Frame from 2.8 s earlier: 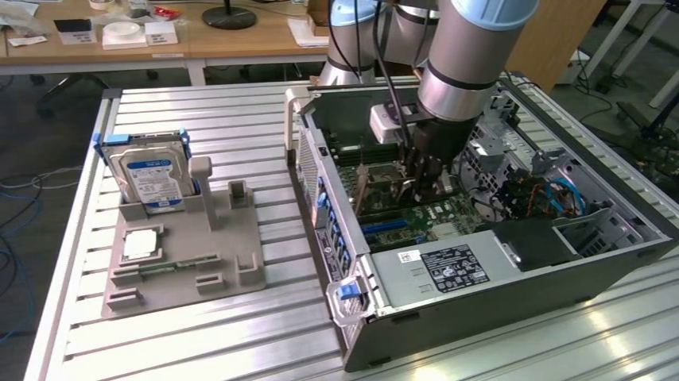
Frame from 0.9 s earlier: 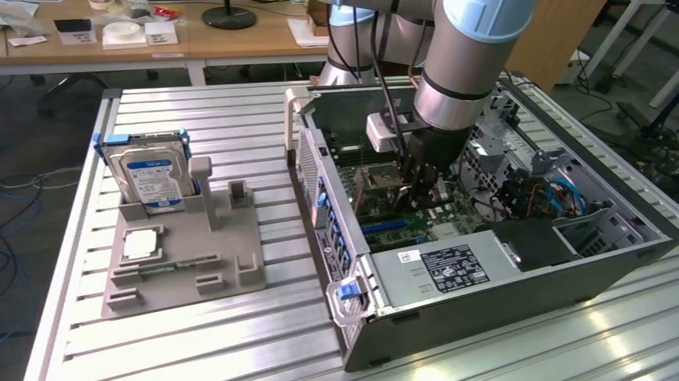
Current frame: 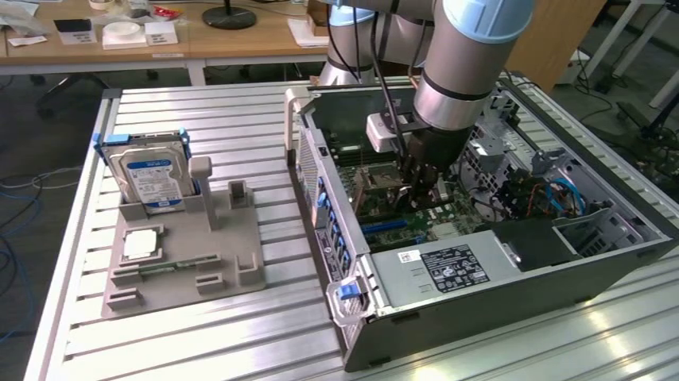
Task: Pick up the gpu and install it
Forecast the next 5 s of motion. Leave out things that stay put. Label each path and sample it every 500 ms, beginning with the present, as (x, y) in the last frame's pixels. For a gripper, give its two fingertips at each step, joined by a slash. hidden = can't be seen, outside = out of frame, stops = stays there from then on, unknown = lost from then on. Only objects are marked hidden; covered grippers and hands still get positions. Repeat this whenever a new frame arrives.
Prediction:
gripper: (406, 201)/(410, 211) (406, 201)/(410, 211) (405, 201)/(409, 210) (402, 203)/(407, 213) (399, 205)/(404, 214) (398, 206)/(402, 216) (397, 207)/(401, 217) (395, 209)/(399, 218) (393, 210)/(397, 219) stops

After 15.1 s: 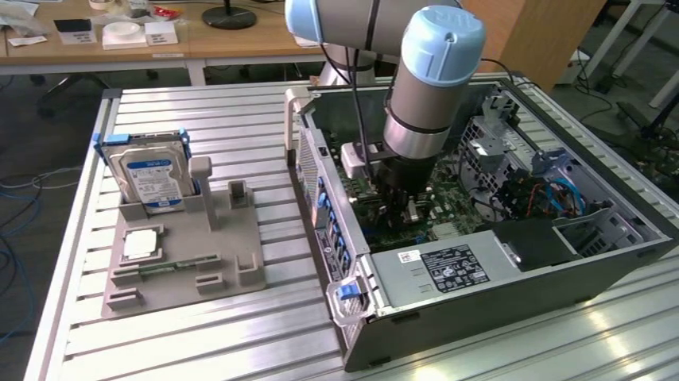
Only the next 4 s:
gripper: (383, 221)/(387, 230) (383, 221)/(387, 231) (384, 219)/(388, 229) (385, 210)/(392, 226) (388, 201)/(395, 217) (391, 192)/(398, 208) (392, 192)/(398, 204) (394, 197)/(395, 199) (395, 198)/(395, 198)

